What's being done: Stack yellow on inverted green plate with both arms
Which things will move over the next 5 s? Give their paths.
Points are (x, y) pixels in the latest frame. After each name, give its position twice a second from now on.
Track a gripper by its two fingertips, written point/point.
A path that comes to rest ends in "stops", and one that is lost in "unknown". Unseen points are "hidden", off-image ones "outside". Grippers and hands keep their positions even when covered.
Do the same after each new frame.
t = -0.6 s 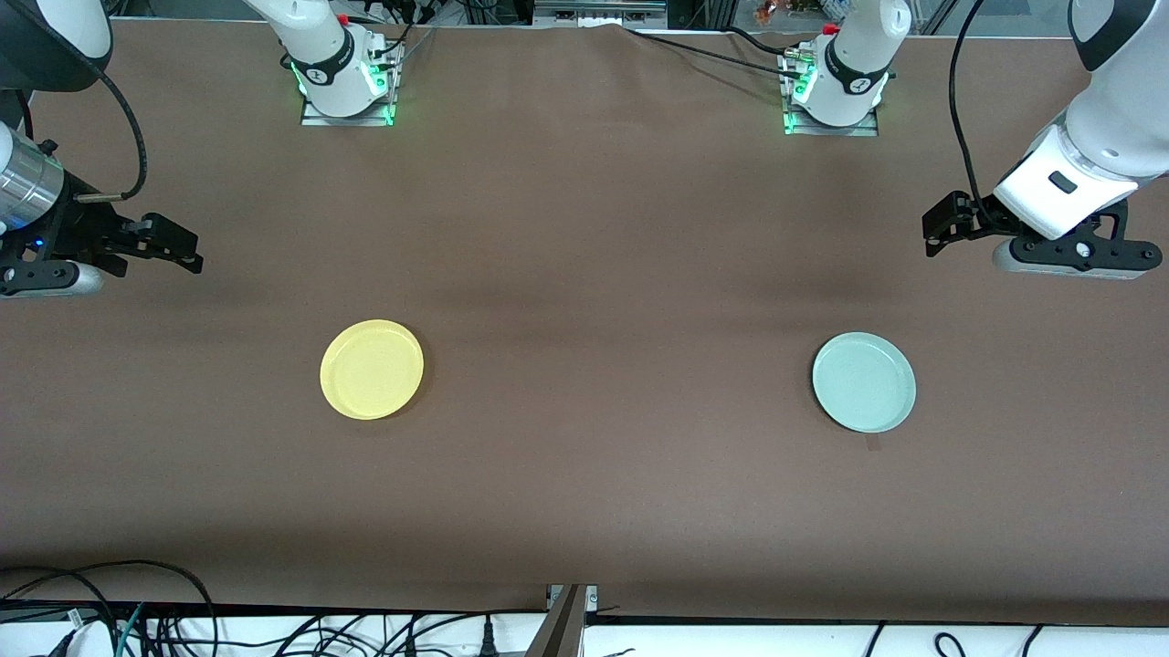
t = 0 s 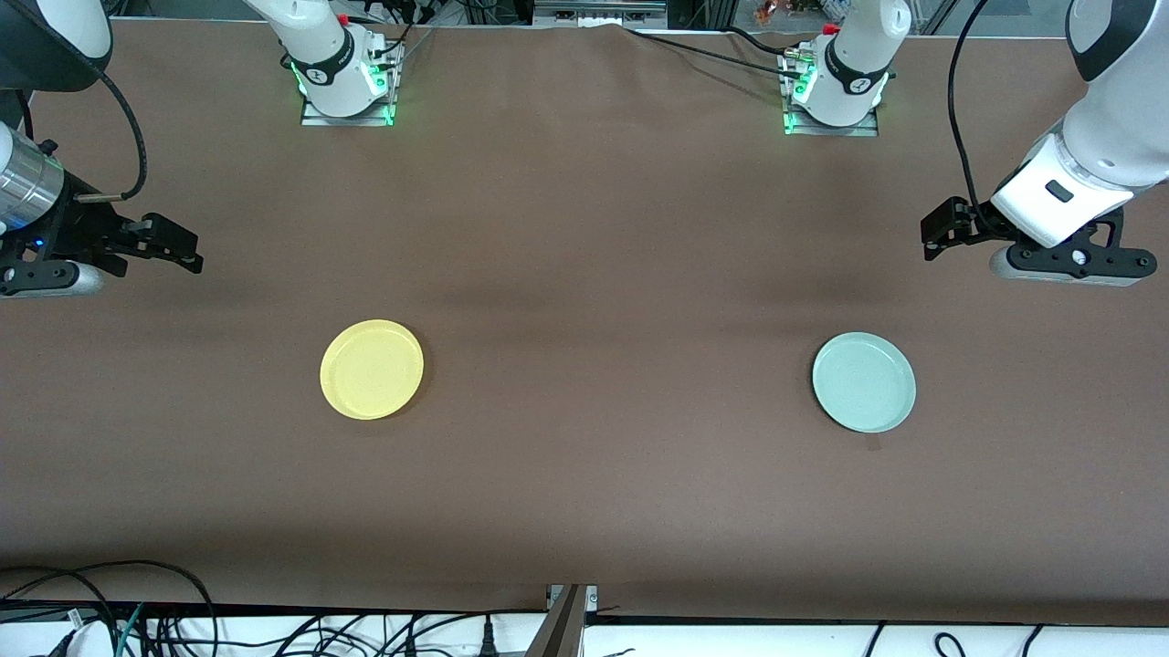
pale green plate: (864, 381) (864, 381) (864, 381) (864, 381) (864, 381) (859, 377) (841, 370) (812, 368) (770, 365) (729, 353) (686, 333)
robot's left gripper: (928, 253)/(1003, 258) (904, 267)/(971, 272) (907, 346)/(963, 354) (889, 371)/(937, 378) (888, 372)/(932, 379) (895, 375)/(908, 377) (896, 374)/(897, 374) (872, 384)/(874, 384) (818, 373)/(820, 373) (751, 347)/(752, 348) (705, 319)/(706, 319)
robot's right gripper: (126, 271)/(195, 268) (126, 271)/(195, 268) (128, 270)/(196, 267) (142, 282)/(205, 281) (190, 328)/(246, 328) (258, 367)/(305, 368) (289, 360)/(334, 360) (308, 360)/(330, 360) (319, 360)/(321, 360) (320, 368)/(322, 368) (302, 376)/(304, 376)

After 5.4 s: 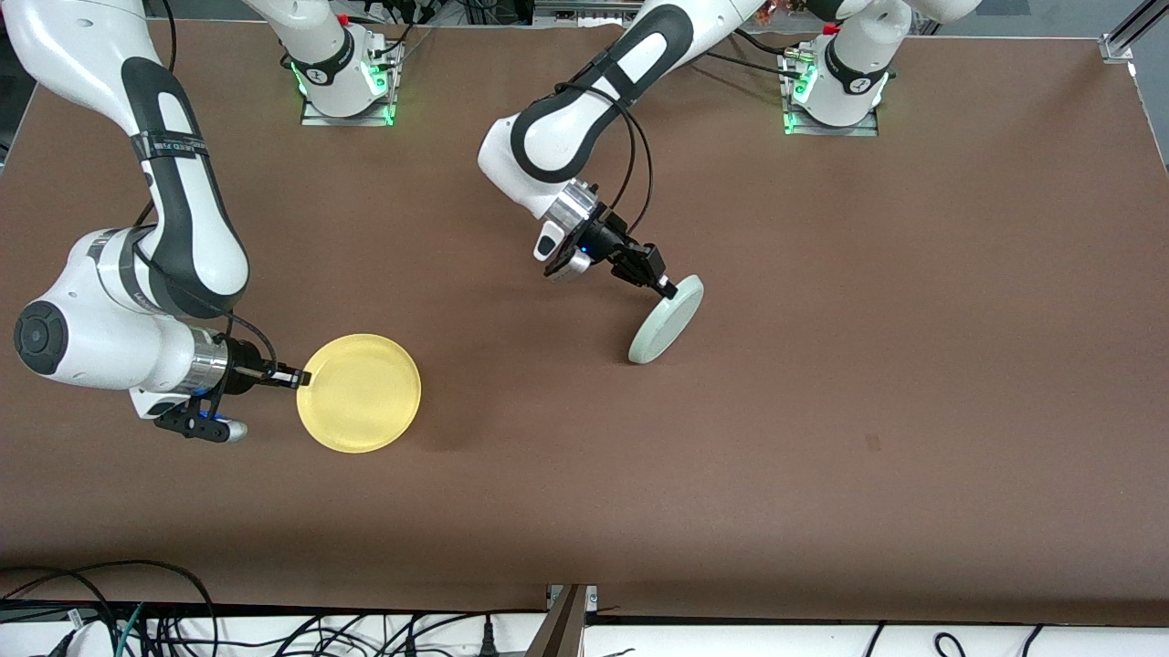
yellow plate: (358, 392) (355, 394) (353, 395) (385, 396) (476, 379) (587, 349) (639, 327) stops
pale green plate: (665, 319) (634, 315) (633, 317) (637, 319) (637, 319) (637, 319) hidden (637, 319) stops
robot's left gripper: (674, 295)/(675, 295) (605, 270)/(628, 270) (567, 274)/(616, 273) (698, 327)/(760, 316) (831, 334)/(905, 332) (929, 281)/(1008, 291) (962, 255)/(1039, 267) (962, 232)/(1038, 245) (960, 226)/(1037, 239) (958, 225)/(1034, 238) (950, 224)/(1026, 238)
robot's right gripper: (305, 379)/(306, 379) (303, 379)/(304, 380) (297, 380)/(299, 380) (316, 379)/(317, 379) (441, 371)/(442, 371) (547, 322)/(548, 322) (596, 306)/(597, 306) (579, 297)/(606, 310) (545, 282)/(589, 306) (417, 335)/(460, 368) (228, 289)/(278, 322)

